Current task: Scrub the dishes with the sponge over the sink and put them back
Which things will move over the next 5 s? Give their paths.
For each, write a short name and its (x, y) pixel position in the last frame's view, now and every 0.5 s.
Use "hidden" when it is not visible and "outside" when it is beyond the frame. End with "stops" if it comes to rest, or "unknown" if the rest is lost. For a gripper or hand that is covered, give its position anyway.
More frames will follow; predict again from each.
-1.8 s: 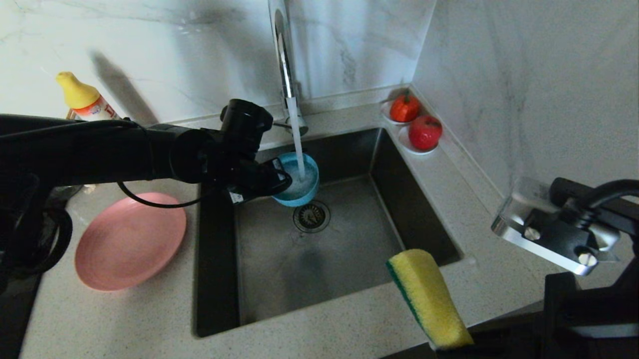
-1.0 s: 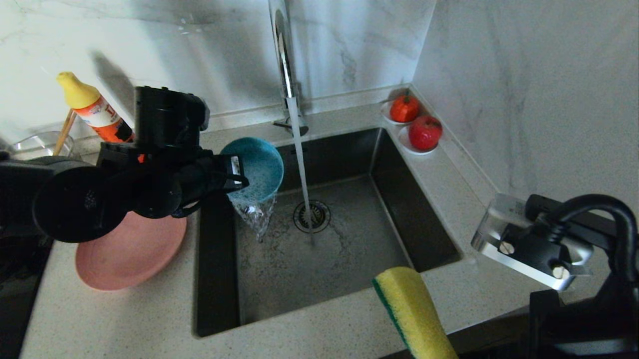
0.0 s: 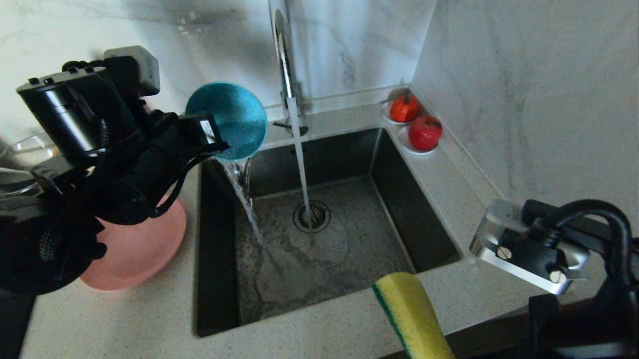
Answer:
blue bowl: (226, 122) (217, 101) (205, 80) (193, 57) (182, 33) (173, 18) (200, 77) (224, 154) (245, 178) (265, 174) (280, 170)
yellow and green sponge: (413, 327) (413, 327) (411, 328) (409, 330) (406, 331) (404, 334) (402, 338) (401, 337) (373, 335) (340, 334) (303, 339)
robot's left gripper: (196, 113) (188, 97) (169, 74) (156, 54) (134, 23) outside (166, 66) (191, 137) (208, 152) (231, 149) (246, 148)

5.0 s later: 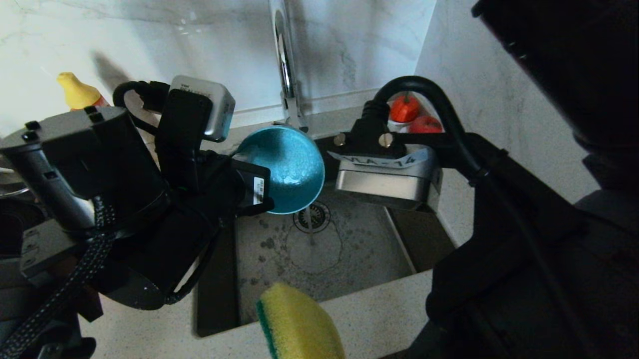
blue bowl: (280, 170) (277, 161) (279, 160) (268, 160) (269, 154) (270, 163) (278, 179) (291, 196) (294, 193) (287, 187) (287, 189)
yellow and green sponge: (303, 339) (279, 343) (260, 339) (283, 301) (286, 260) (302, 223) (316, 205) (319, 205) (314, 194) (316, 186) (319, 185)
robot's left gripper: (246, 148) (244, 142) (245, 141) (236, 142) (233, 137) (234, 149) (240, 153) (257, 175) (260, 172) (250, 165) (249, 171)
robot's right gripper: outside outside outside (283, 313) (286, 260) (300, 216) (317, 182) (318, 176) (313, 174) (321, 175) (330, 162)

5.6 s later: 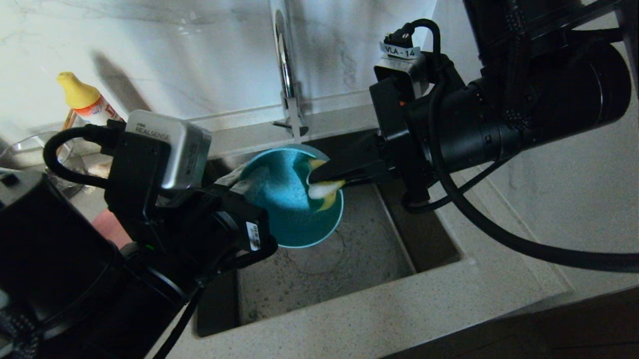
blue bowl: (291, 195) (286, 166) (286, 170) (286, 183) (283, 175) (283, 162) (284, 168) (285, 179) (287, 190) (288, 190) (263, 200)
yellow and green sponge: (321, 185) (317, 184) (303, 177) (311, 168) (318, 164) (302, 189) (309, 185) (322, 172) (334, 160) (387, 127) (436, 124)
robot's left gripper: (254, 175) (247, 143) (250, 148) (248, 161) (246, 154) (244, 137) (248, 157) (246, 160) (251, 167) (255, 167) (231, 182)
robot's right gripper: (328, 148) (328, 174) (305, 165) (321, 149) (343, 147) (313, 192) (304, 164) (338, 139) (368, 124) (416, 101) (478, 96)

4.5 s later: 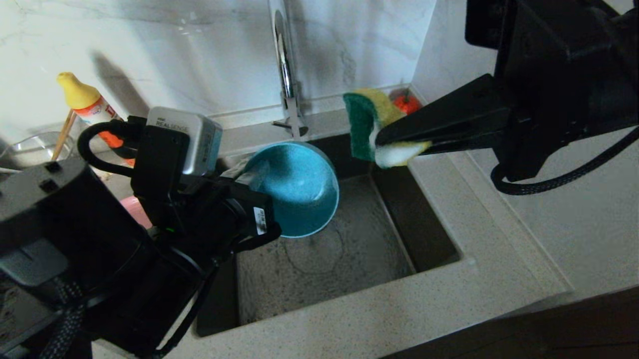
blue bowl: (290, 189) (264, 200) (255, 228) (260, 224) (270, 203) (274, 188) (280, 179) (283, 180) (278, 192) (271, 203) (238, 191)
yellow and green sponge: (383, 128) (433, 124) (454, 131) (461, 144) (465, 151) (469, 149) (470, 154) (470, 161) (472, 160) stops
robot's left gripper: (255, 167) (232, 178) (221, 225) (232, 211) (243, 194) (248, 182) (258, 173) (259, 172) (254, 186) (246, 196) (207, 183)
robot's right gripper: (412, 103) (475, 95) (502, 105) (503, 121) (508, 131) (510, 128) (510, 138) (507, 146) (510, 144) (517, 143) (519, 143)

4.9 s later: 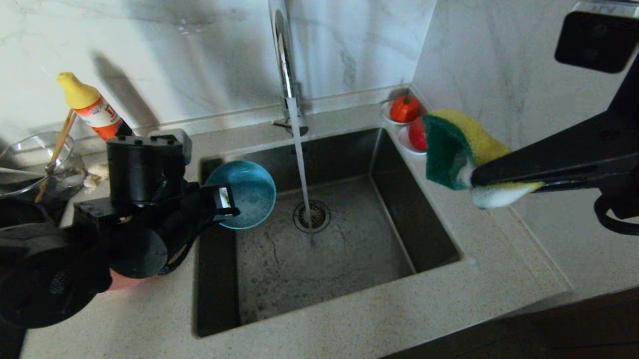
blue bowl: (241, 194) (217, 168) (204, 141) (204, 136) (192, 115) (184, 94) (176, 73) (173, 65) (191, 109) (204, 152) (143, 176)
yellow and green sponge: (476, 158) (469, 171) (451, 174) (448, 176) (448, 176) (442, 177) (437, 178) (436, 179) (452, 178) (469, 178) (491, 182)
robot's left gripper: (212, 186) (186, 159) (165, 126) (170, 125) (150, 100) (130, 60) (128, 45) (116, 36) (120, 52) (175, 138) (150, 178)
robot's right gripper: (519, 141) (506, 155) (482, 160) (479, 162) (478, 162) (474, 160) (471, 162) (459, 165) (467, 162) (507, 165) (545, 175)

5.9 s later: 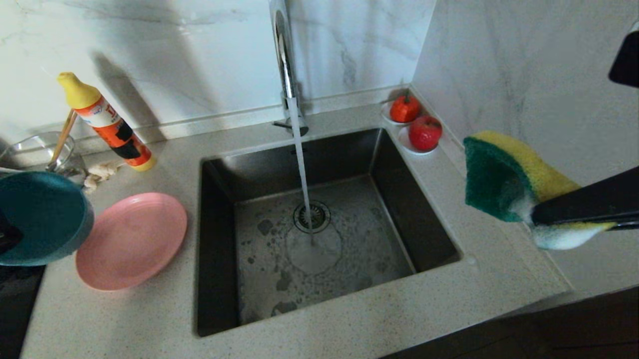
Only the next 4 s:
blue bowl: (38, 218) (8, 237) hidden hidden hidden hidden hidden hidden hidden
yellow and green sponge: (530, 188) (533, 190) (528, 190) (522, 189) (515, 188) (511, 188) (508, 188) stops
robot's right gripper: (588, 177) (591, 177) (583, 179) (571, 178) (562, 176) (555, 175) (551, 176) (546, 178) (546, 178)

